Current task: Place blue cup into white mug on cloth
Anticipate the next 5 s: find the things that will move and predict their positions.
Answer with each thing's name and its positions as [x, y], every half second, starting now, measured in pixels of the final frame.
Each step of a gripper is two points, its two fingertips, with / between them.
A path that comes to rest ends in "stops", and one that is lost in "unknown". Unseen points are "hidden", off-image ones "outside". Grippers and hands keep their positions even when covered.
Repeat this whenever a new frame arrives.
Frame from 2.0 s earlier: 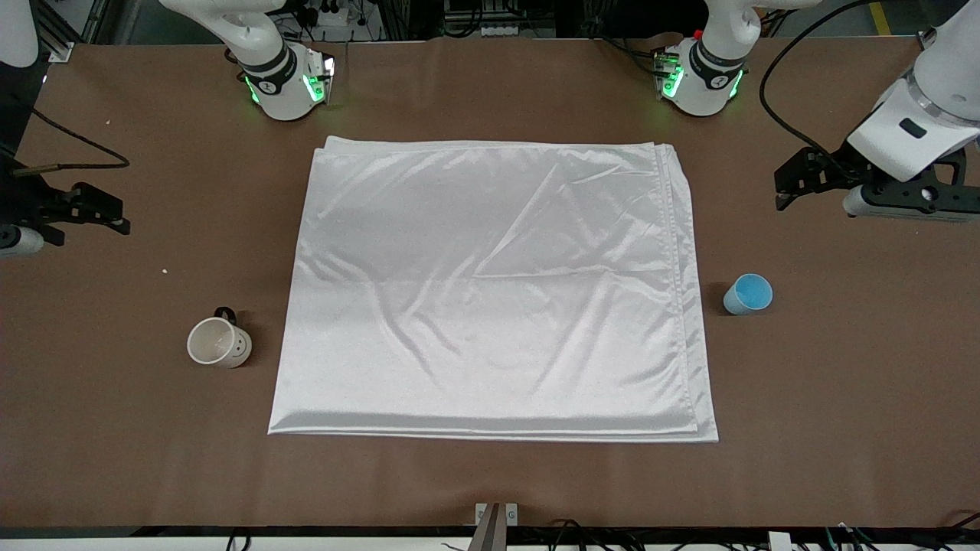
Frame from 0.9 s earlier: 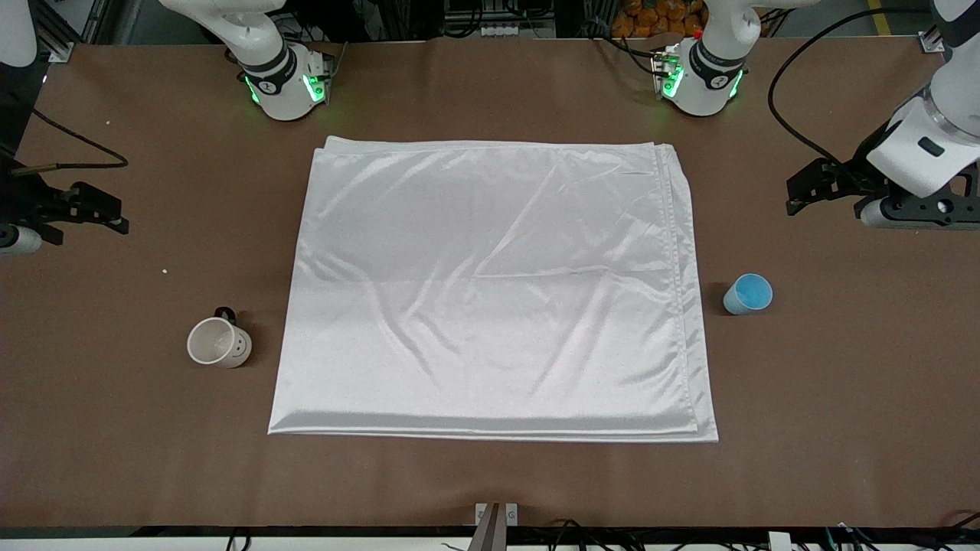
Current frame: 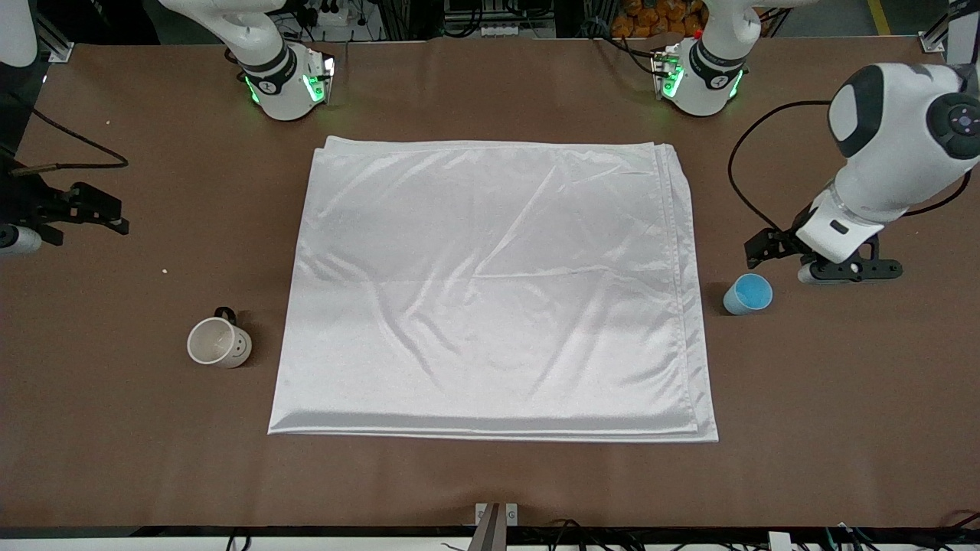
blue cup: [747, 294] [747, 294] [747, 294] [747, 294] [747, 295] [744, 299] [750, 305] [776, 312] [808, 297] [818, 290] [816, 289]
robot's left gripper: [751, 265]/[800, 264] [733, 286]/[776, 286] [717, 292]/[758, 292] [709, 293]/[748, 294] [718, 295]/[734, 296] [728, 298]/[730, 298] [733, 306]/[735, 306] [766, 312]/[768, 312] [800, 292]/[803, 292] [804, 281]/[806, 281] [800, 281]/[803, 281]
robot's right gripper: [64, 239]/[124, 229] [66, 239]/[126, 229] [68, 240]/[128, 229] [67, 241]/[127, 230] [66, 241]/[126, 231] [83, 255]/[140, 246] [97, 257]/[149, 249] [128, 276]/[176, 270] [159, 294]/[204, 289] [181, 308]/[223, 304] [188, 312]/[227, 309]

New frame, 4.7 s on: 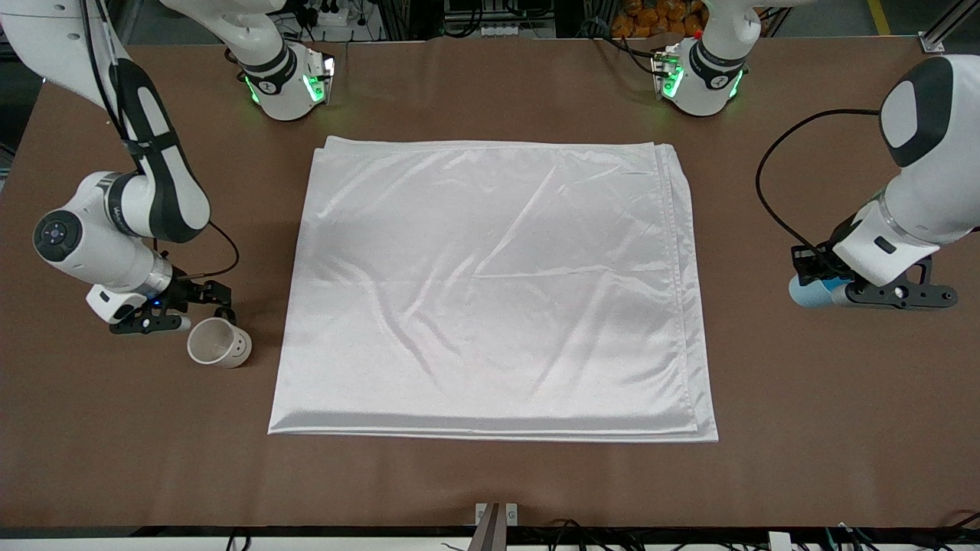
blue cup: [816, 289] [815, 289] [815, 289] [815, 289] [815, 289] [815, 289] [815, 289] [815, 289] [808, 289] [779, 285] [729, 279]
white mug with black handle: [219, 340] [219, 340] [219, 343] [220, 352] [249, 357] [332, 346] [417, 320] [476, 297] [504, 283] [514, 279] [514, 285]
robot's left gripper: [802, 281]/[805, 281] [800, 281]/[803, 281] [800, 281]/[803, 281] [800, 281]/[803, 281] [802, 281]/[804, 281] [802, 281]/[804, 281] [802, 281]/[805, 281] [802, 281]/[805, 281] [800, 281]/[803, 281] [768, 278]/[771, 278] [715, 270]/[718, 271]
robot's right gripper: [186, 307]/[226, 304] [192, 314]/[229, 311] [209, 318]/[224, 317] [212, 326]/[220, 325] [237, 330]/[246, 329] [329, 317]/[338, 316] [418, 291]/[427, 291] [472, 266]/[480, 265] [499, 253]/[507, 252] [505, 251]/[513, 249] [497, 261]/[515, 258]

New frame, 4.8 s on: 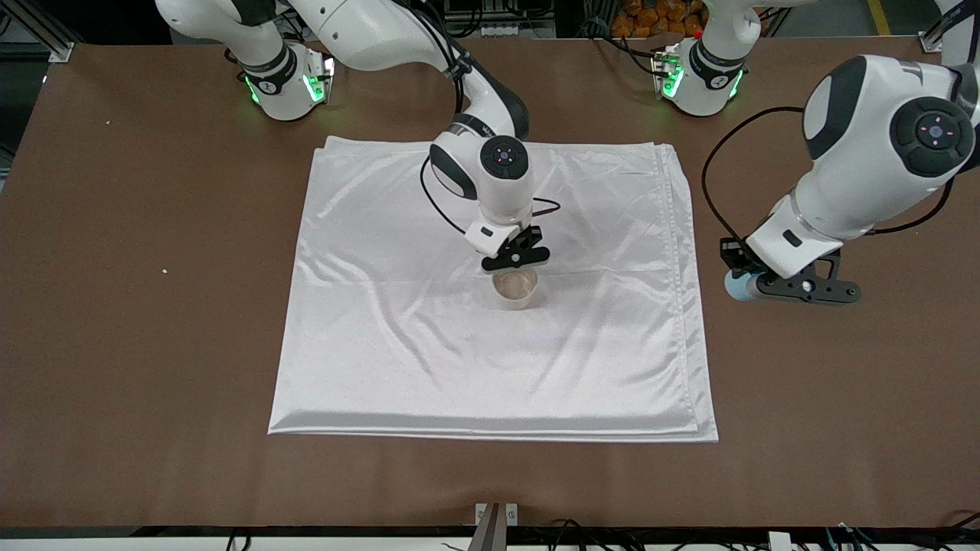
blue cup: [749, 282] [697, 276] [644, 270] [594, 271] [545, 275] [522, 278] [516, 282] stops
robot's left gripper: [735, 274]/[737, 274] [691, 265]/[694, 265] [628, 260]/[631, 260] [564, 266]/[566, 266] [513, 268]/[515, 268] [507, 275]/[509, 275] [500, 275]/[502, 275] [487, 279]/[510, 279] [512, 289]/[558, 287] [591, 274]/[646, 268] [679, 254]/[738, 251]
robot's right gripper: [504, 257]/[512, 256] [491, 261]/[525, 255] [443, 236]/[493, 229] [277, 226]/[335, 227] [164, 232]/[226, 234] [122, 253]/[182, 256] [94, 260]/[155, 262] [83, 268]/[144, 268] [79, 268]/[140, 267] [69, 265]/[130, 265] [71, 262]/[131, 261]

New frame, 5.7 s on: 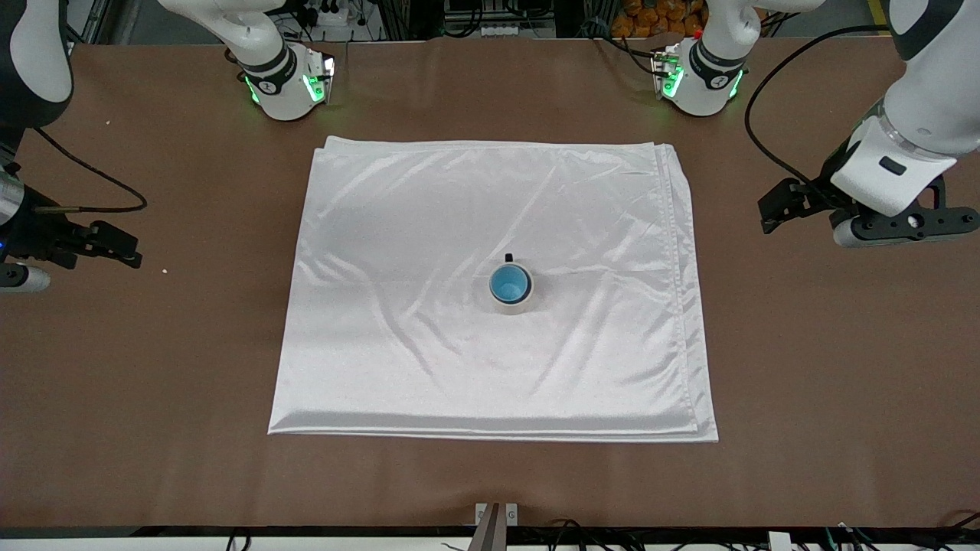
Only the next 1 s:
robot's left gripper: [766, 229]/[829, 224] [798, 217]/[864, 215] [801, 212]/[868, 214]

